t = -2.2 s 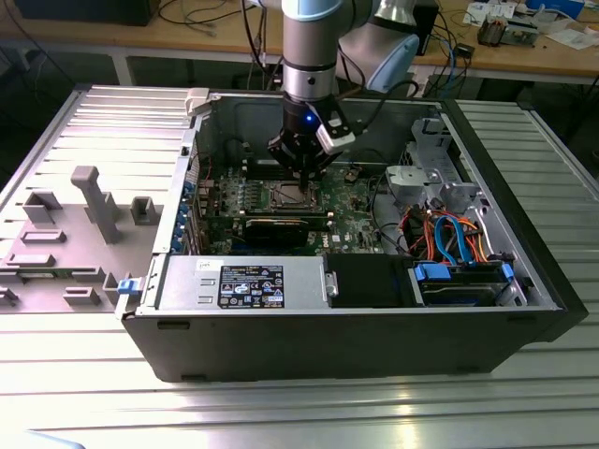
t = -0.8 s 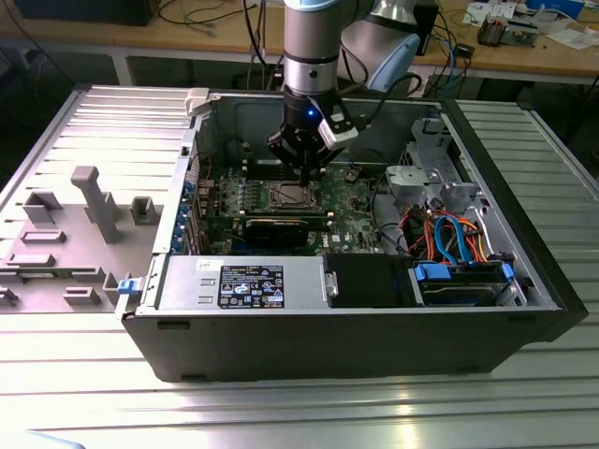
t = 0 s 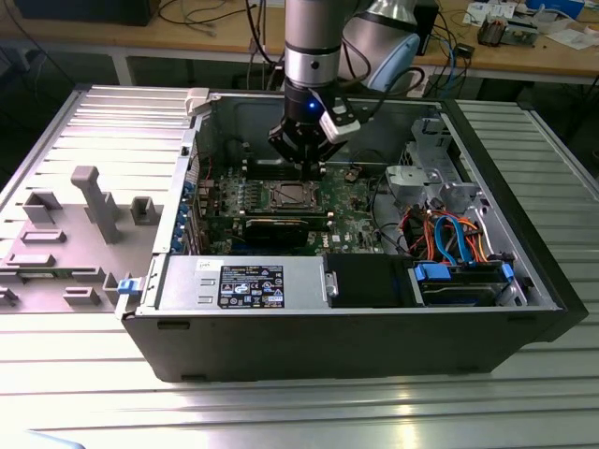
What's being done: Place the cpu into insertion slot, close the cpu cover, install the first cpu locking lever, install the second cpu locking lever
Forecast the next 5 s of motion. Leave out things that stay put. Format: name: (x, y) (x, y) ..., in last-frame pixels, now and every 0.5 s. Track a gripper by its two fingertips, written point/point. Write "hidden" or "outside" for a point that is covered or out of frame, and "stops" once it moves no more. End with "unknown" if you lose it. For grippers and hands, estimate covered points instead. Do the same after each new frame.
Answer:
gripper: (305, 179)/(305, 179) (306, 182)/(305, 182) (306, 186)/(306, 186) (306, 188)/(306, 188) (306, 188)/(306, 188) (304, 187)/(304, 187) (304, 187)/(303, 187) (303, 188)/(303, 188) (304, 192)/(303, 192) (304, 196)/(304, 196) (298, 200)/(298, 200)

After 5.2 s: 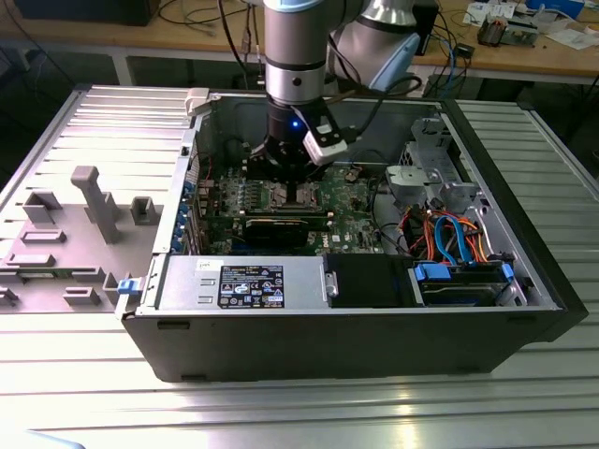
gripper: (293, 200)/(293, 200) (288, 201)/(288, 201) (288, 203)/(287, 203) (288, 204)/(287, 204) (288, 204)/(287, 204) (287, 204)/(287, 204) (282, 205)/(282, 205) (281, 207)/(281, 207) (279, 208)/(279, 208) (276, 207)/(276, 207) (274, 209)/(274, 209)

